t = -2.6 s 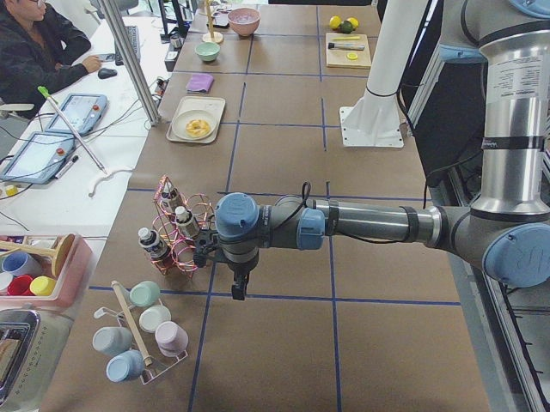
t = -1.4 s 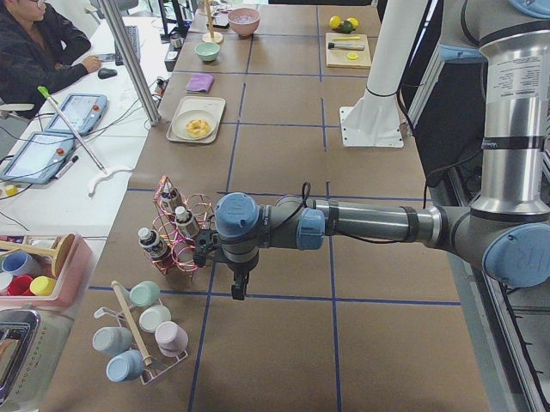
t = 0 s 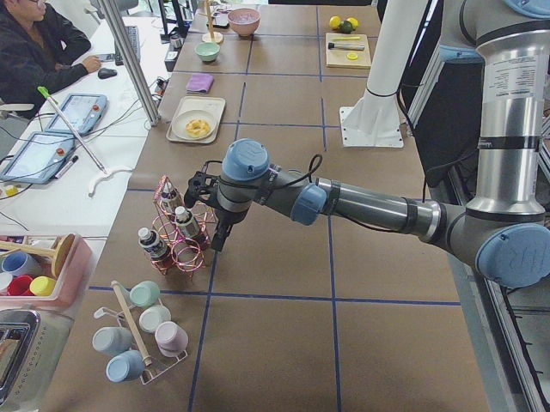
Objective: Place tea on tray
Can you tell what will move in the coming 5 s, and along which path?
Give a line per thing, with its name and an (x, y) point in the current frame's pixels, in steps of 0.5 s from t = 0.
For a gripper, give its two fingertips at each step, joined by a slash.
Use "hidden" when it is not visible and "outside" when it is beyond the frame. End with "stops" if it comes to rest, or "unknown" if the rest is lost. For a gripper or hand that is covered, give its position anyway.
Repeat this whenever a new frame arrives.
tea bottle with white cap: (190, 227) (190, 227) (190, 227) (190, 227) (190, 227) (190, 227) (190, 226) (186, 223) (187, 213) (191, 198) (216, 164)
robot's left gripper: (219, 248)/(231, 220) (211, 222)/(220, 197) (197, 216)/(205, 193) (184, 218)/(192, 196) (180, 219)/(187, 200) (176, 220)/(183, 203) (177, 216)/(181, 206) (174, 213)/(177, 205) (167, 206)/(170, 197) (177, 176)/(179, 167) (203, 139)/(205, 130)

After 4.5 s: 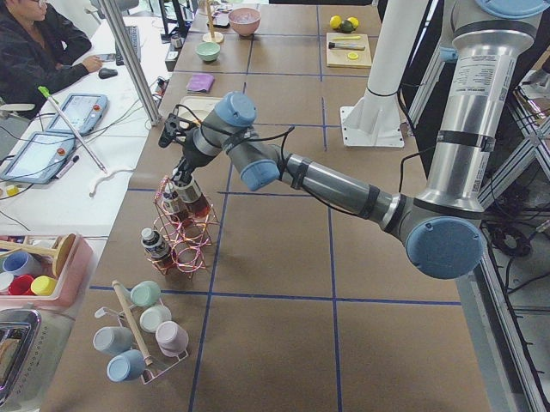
tea bottle with white cap: (192, 197) (218, 160) (246, 125) (259, 114) (268, 107) stops
robot's left gripper: (178, 172)/(181, 163) (206, 137)/(207, 128) (236, 105)/(237, 99) (257, 94)/(257, 88) (260, 90)/(261, 85) (260, 90)/(261, 85) (261, 92)/(261, 87) (262, 93)/(262, 87) (264, 93)/(264, 78) (262, 97)/(263, 83) (247, 121)/(252, 108)

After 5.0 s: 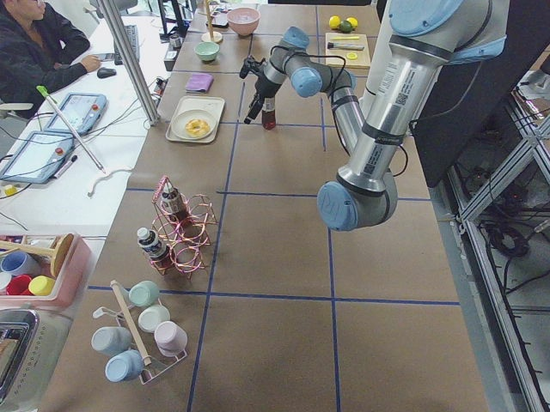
tea bottle with white cap: (269, 110) hidden hidden hidden hidden hidden hidden hidden hidden hidden (249, 91)
robot's left gripper: (248, 119)/(252, 106) (247, 158)/(254, 144) (248, 187)/(257, 171) (251, 199)/(261, 182) (253, 208)/(263, 189) stops
robot's right gripper: outside (250, 8)/(249, 2) (254, 29)/(257, 25) (268, 53)/(270, 45) (269, 74)/(271, 63) (266, 86)/(268, 75) (266, 90)/(267, 80) (267, 92)/(269, 83) (268, 92)/(269, 84) (267, 89)/(268, 85) (254, 73)/(255, 69)

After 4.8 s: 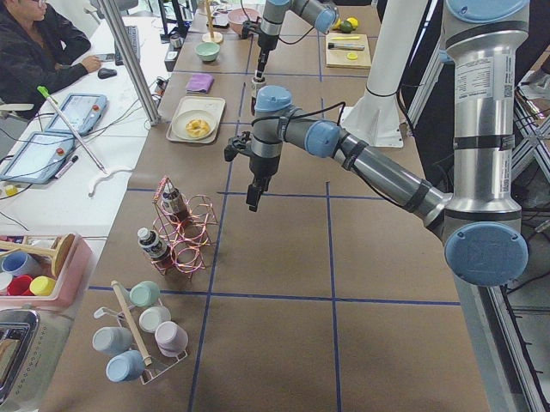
tea bottle with white cap: (259, 96) (230, 82) (212, 80) (203, 82) (201, 86) stops
robot's left gripper: (253, 210)/(264, 192) (253, 210)/(264, 191) (252, 208)/(263, 190) (252, 207)/(262, 189) (251, 207)/(262, 189) (251, 207)/(262, 189) (251, 207)/(262, 189) (251, 207)/(261, 189) (251, 213)/(261, 194) (244, 258)/(252, 231) (247, 291)/(252, 260)
robot's right gripper: (261, 80)/(262, 76) (235, 61)/(237, 57) (207, 60)/(209, 56) (199, 63)/(201, 59) (198, 67)/(199, 63) (199, 69)/(200, 65) (199, 70)/(201, 64) (198, 67)/(202, 56) (218, 43)/(221, 33) (248, 16)/(246, 7) outside

